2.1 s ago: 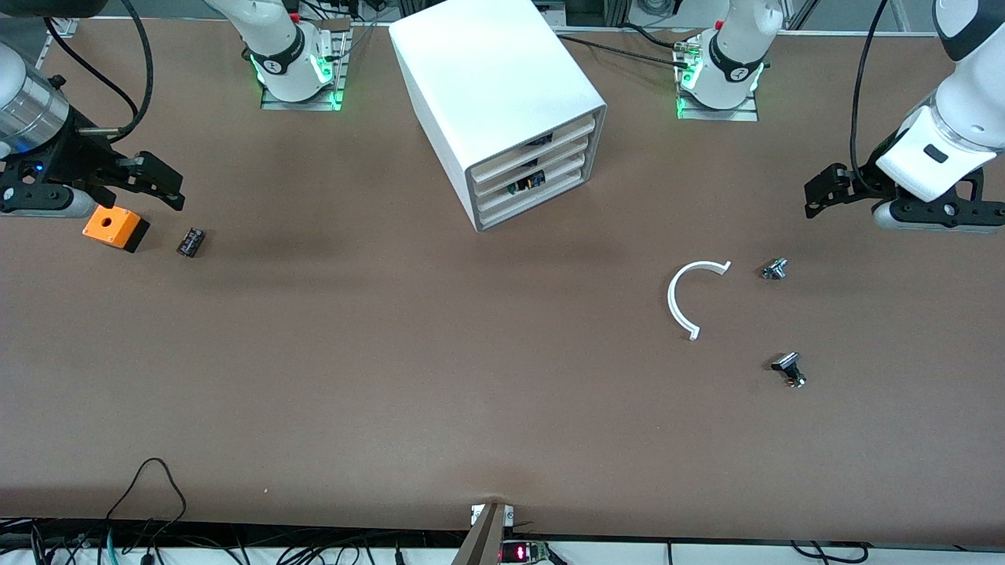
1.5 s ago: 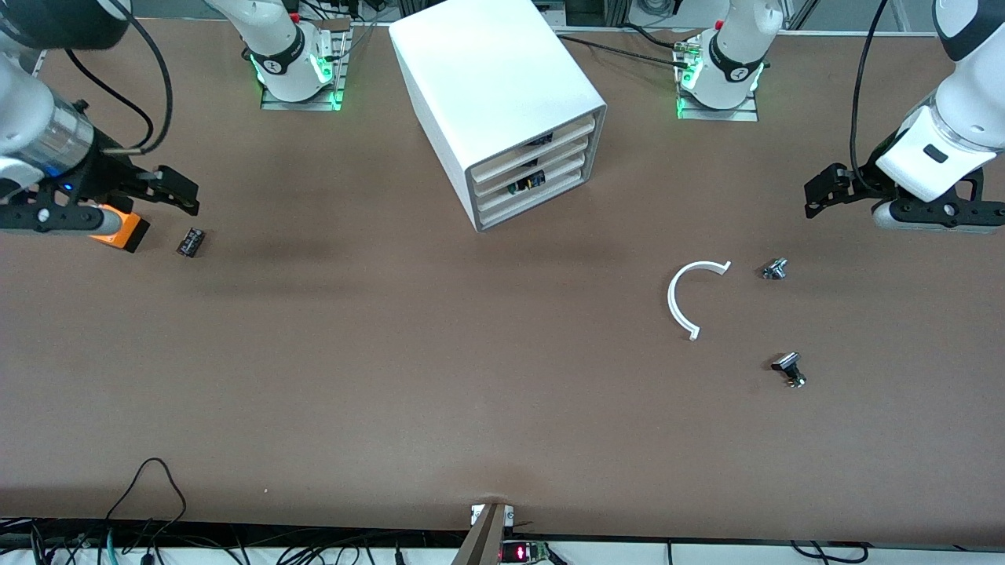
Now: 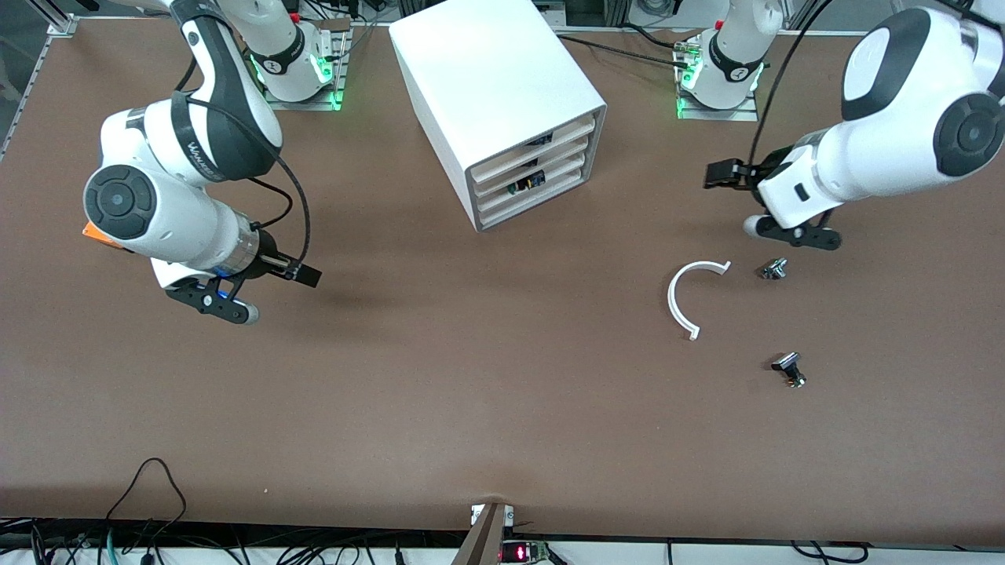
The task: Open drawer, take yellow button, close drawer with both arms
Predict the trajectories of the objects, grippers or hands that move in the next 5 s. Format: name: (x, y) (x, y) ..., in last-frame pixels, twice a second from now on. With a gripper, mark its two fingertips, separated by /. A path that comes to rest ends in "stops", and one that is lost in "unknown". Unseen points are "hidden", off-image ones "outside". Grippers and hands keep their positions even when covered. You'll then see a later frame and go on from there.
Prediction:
white drawer: (507, 104) (507, 104) (507, 104) (507, 104) (507, 104) (507, 104) (514, 114) (528, 137) (546, 165) (556, 184) (561, 191)
yellow button with black body: hidden hidden hidden hidden hidden hidden hidden (554, 171) (570, 191) (581, 212) (584, 223)
robot's left gripper: (709, 183)/(759, 193) (637, 181)/(666, 201) (609, 170)/(621, 195) (578, 145)/(581, 168) (567, 133)/(569, 155) (565, 129)/(566, 146) (562, 133)/(562, 137) (576, 157)/(576, 160) (605, 191)/(606, 194) (615, 210)/(616, 214) (637, 216)/(642, 234)
robot's right gripper: (264, 260)/(310, 278) (299, 266)/(343, 289) (326, 271)/(366, 301) (360, 275)/(395, 309) (390, 274)/(421, 312) (414, 277)/(442, 317) (434, 273)/(459, 315) (463, 260)/(485, 304) (517, 219)/(539, 262) (565, 187)/(586, 227) (578, 191)/(597, 228)

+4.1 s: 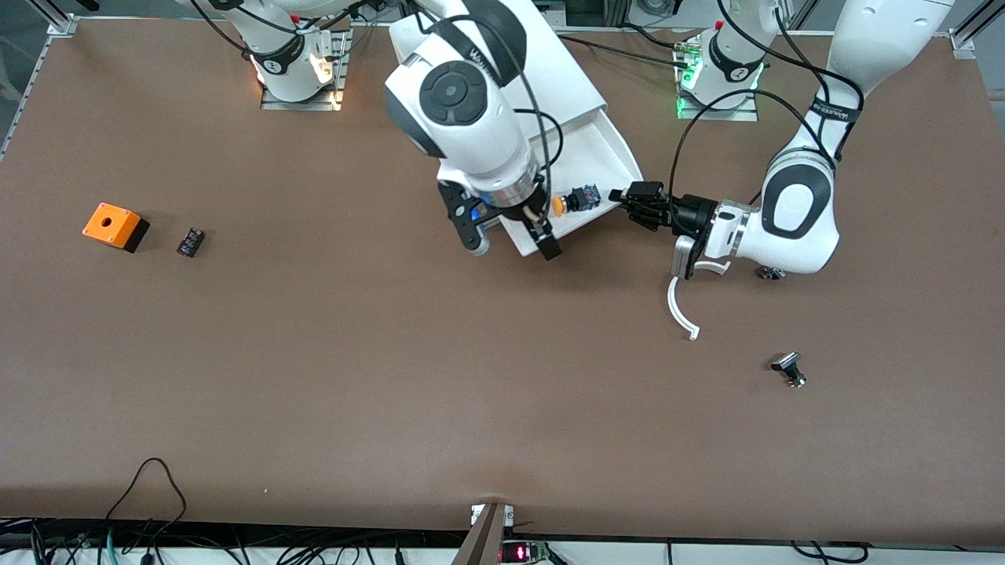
white drawer: (551, 174) (558, 187) (561, 191) (561, 191) (561, 191) (561, 191) (561, 191) (561, 191) (556, 185) (545, 168) (534, 150)
yellow button with black body: (576, 199) (582, 217) (584, 223) (582, 222) (552, 228) (483, 244) (353, 272) (252, 301) (226, 315) (234, 310) (239, 308)
robot's left gripper: (608, 195)/(608, 198) (617, 212)/(618, 219) (648, 216)/(656, 238) (682, 223)/(703, 242) (713, 232)/(753, 244) (696, 254)/(746, 255) (640, 270)/(687, 254) (604, 274)/(647, 256) (581, 259)/(623, 240) (562, 242)/(605, 224) (550, 214)/(593, 197)
robot's right gripper: (531, 208)/(553, 251) (571, 185)/(592, 225) (579, 193)/(598, 231) (585, 208)/(596, 228) (573, 220)/(582, 238) (494, 229)/(509, 246) (349, 253)/(371, 263) (228, 288)/(250, 292) (215, 308)/(235, 309) (222, 299)/(240, 300) (227, 301)/(248, 302)

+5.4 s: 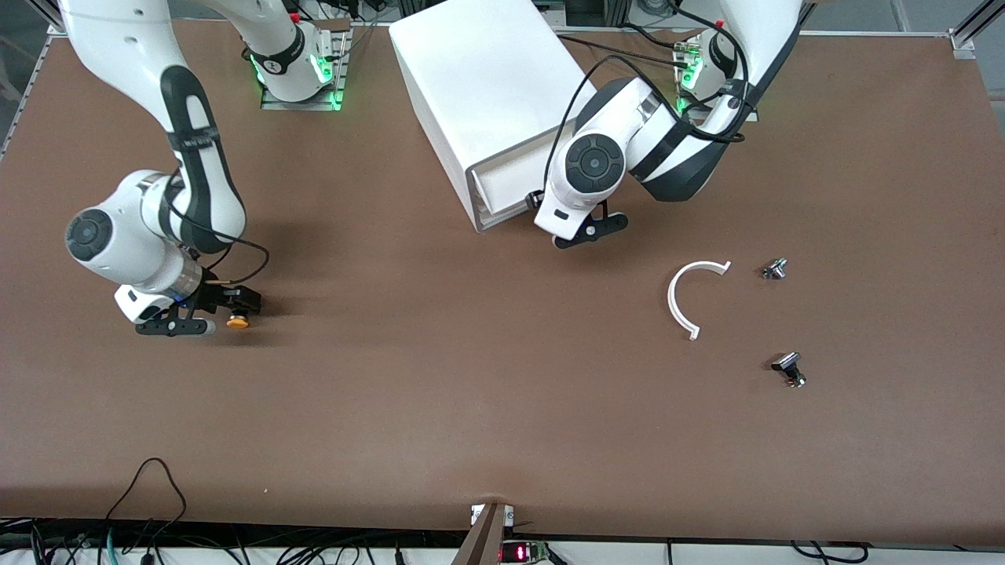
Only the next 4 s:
white drawer: (526, 135) (514, 116) (507, 104) stops
robot's left gripper: (542, 200)/(585, 185) (528, 183)/(571, 169) (520, 170)/(563, 157) (518, 167)/(561, 153) (524, 171)/(567, 156) (570, 207)/(616, 190) (651, 228)/(705, 220) (731, 225)/(792, 229) (810, 234)/(873, 237)
robot's right gripper: (213, 309)/(254, 309) (187, 298)/(233, 292) (159, 272)/(210, 264) (122, 221)/(179, 214) (92, 193)/(153, 191) (85, 190)/(148, 188) (81, 188)/(144, 187) stops

